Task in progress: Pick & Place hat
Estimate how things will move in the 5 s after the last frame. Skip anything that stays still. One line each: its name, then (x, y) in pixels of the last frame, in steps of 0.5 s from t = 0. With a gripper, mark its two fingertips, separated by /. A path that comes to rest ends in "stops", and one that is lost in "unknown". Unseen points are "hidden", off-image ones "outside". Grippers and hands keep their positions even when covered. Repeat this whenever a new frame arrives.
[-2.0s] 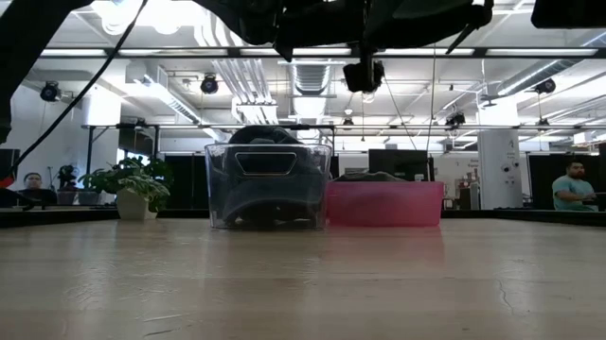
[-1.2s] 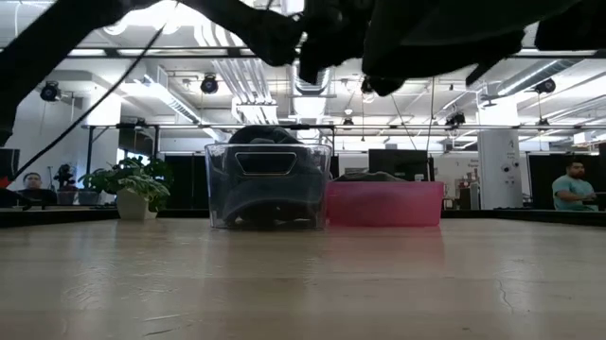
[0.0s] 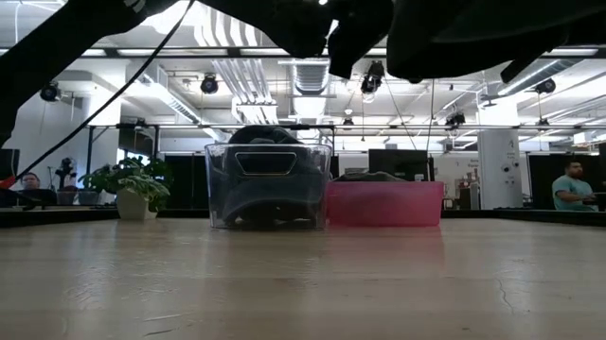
olive gray cap: (478, 17) (487, 25) (484, 23) (479, 21) (465, 22) (434, 36) (407, 76) (381, 116) (361, 149) (367, 156) (368, 158)
robot's left gripper: outside outside outside outside outside outside (387, 36)/(386, 33) (371, 73)/(370, 71) (366, 99)/(365, 95) (378, 128)/(380, 122) (357, 135)/(363, 132)
robot's right gripper: outside outside outside outside outside outside (551, 10)/(551, 66) (516, 24)/(520, 70) (508, 39)/(520, 82) (495, 35)/(507, 79) (490, 25)/(501, 70)

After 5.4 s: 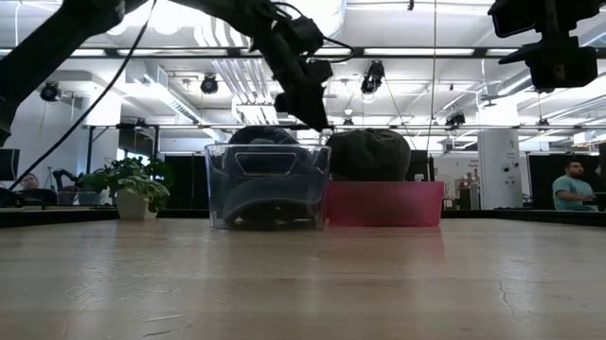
olive gray cap: (367, 160) (371, 164) (374, 168) (379, 170) stops
pink plastic bin: (384, 204) (384, 204) (385, 204) (391, 204) (396, 204) stops
clear plastic bin with dark caps: (268, 186) (268, 186) (268, 186) (268, 186) (268, 186) (268, 186) (268, 186) (270, 186) (280, 187) stops
robot's left gripper: (324, 131)/(330, 128) (335, 162)/(338, 164) (338, 164)/(341, 169) (318, 118)/(320, 118) (344, 157)/(343, 160) (350, 178)/(350, 184) (350, 170)/(350, 176) (348, 155)/(349, 160) (358, 105)/(361, 110) outside outside
robot's right gripper: (489, 28)/(499, 73) (481, 33)/(490, 76) (480, 39)/(490, 81) (481, 39)/(489, 80) (481, 39)/(488, 81) (485, 47)/(493, 88) (490, 47)/(500, 88) (490, 49)/(499, 89) (491, 40)/(494, 82) outside outside

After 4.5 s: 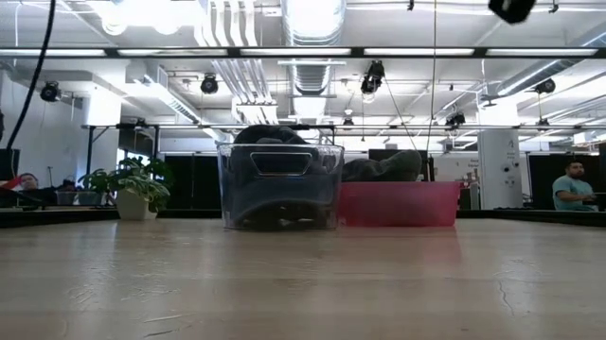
robot's left gripper: outside outside outside (177, 71)/(169, 54) (153, 120)/(147, 105) (152, 90)/(144, 74) (152, 99)/(144, 83) stops
robot's right gripper: outside outside outside outside/(500, 13) outside/(499, 32) (501, 68)/(481, 91) (483, 81)/(468, 102) (484, 67)/(468, 89) (480, 75)/(466, 96) (471, 83)/(462, 102) (471, 83)/(462, 102)

